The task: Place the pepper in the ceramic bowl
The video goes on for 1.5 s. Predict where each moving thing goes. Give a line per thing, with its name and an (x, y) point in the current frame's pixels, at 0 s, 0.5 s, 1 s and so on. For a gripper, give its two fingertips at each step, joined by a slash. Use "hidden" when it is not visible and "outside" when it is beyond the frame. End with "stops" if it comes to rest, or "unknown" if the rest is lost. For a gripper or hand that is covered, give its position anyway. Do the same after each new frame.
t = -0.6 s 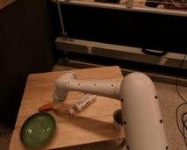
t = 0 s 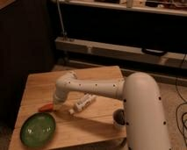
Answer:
robot's right gripper: (55, 106)/(55, 107) (55, 106)/(55, 107) (54, 104)/(55, 111) (53, 103)/(55, 115)

